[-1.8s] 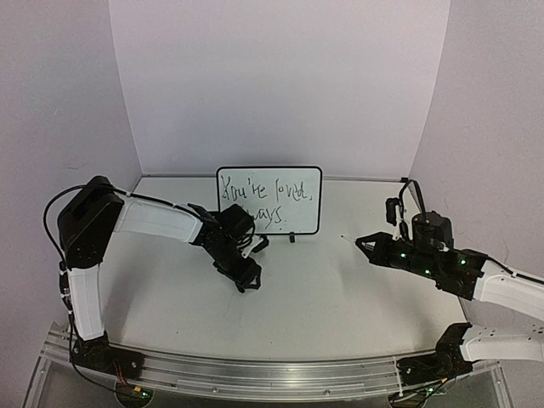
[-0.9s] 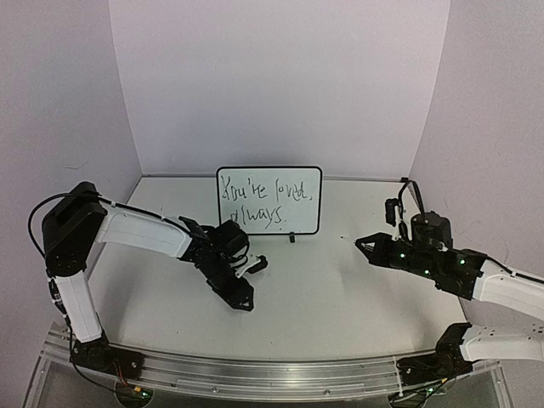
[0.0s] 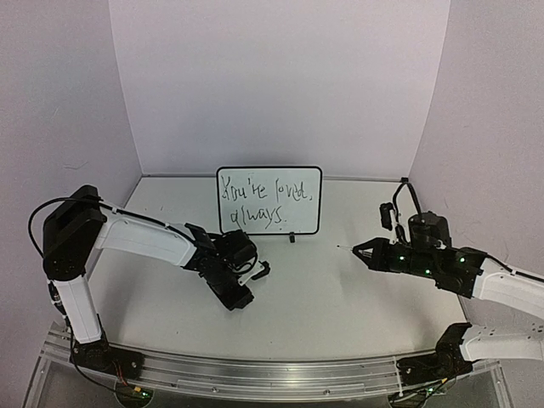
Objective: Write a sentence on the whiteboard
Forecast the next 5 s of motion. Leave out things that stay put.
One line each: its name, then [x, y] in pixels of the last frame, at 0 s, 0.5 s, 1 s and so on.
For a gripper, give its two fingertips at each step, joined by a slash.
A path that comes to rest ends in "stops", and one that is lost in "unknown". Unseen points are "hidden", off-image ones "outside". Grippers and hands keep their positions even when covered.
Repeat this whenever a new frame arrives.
white marker pen: [356, 251] [342, 269] [329, 281] [319, 291] [314, 295] stops
black marker cap: hidden [252, 303] [268, 305] [281, 309] [283, 313] stops
left gripper: [241, 309]/[246, 305] [247, 310]/[252, 304] [261, 314]/[265, 308] [272, 320]/[276, 312] stops
right gripper: [352, 252]/[353, 247] [341, 269]/[340, 265] [329, 282]/[327, 277] [320, 292]/[317, 287] [317, 296]/[314, 292] [315, 300]/[312, 295] stops

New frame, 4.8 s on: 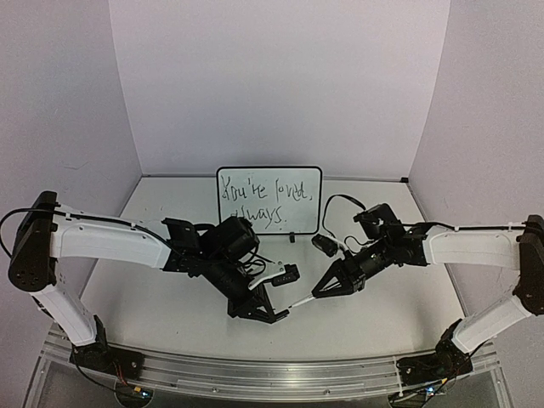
white marker pen: [314, 297] [312, 299] [311, 301] [307, 302] [305, 301] [303, 300] [301, 301] [299, 302] [314, 270] [312, 274] [313, 275]
black marker cap: [282, 314] [282, 314] [282, 315] [281, 315] [282, 313] [283, 311] [282, 311] [280, 311] [297, 275] stops
left gripper: [273, 324]/[276, 316] [273, 324]/[276, 316] [273, 324]/[276, 316] [272, 324]/[275, 317] [273, 322]/[276, 315] [274, 320]/[278, 313] [273, 319]/[277, 312] [271, 320]/[275, 313] [269, 251]/[270, 246] [211, 209]/[212, 204] [176, 200]/[177, 194]
right gripper: [314, 298]/[312, 292] [314, 301]/[311, 295] [313, 303]/[309, 297] [309, 303]/[306, 298] [305, 303]/[302, 298] [301, 303]/[298, 298] [298, 303]/[295, 299] [296, 304]/[293, 299] [313, 273]/[310, 268] [313, 277]/[306, 272] [340, 261]/[329, 252]

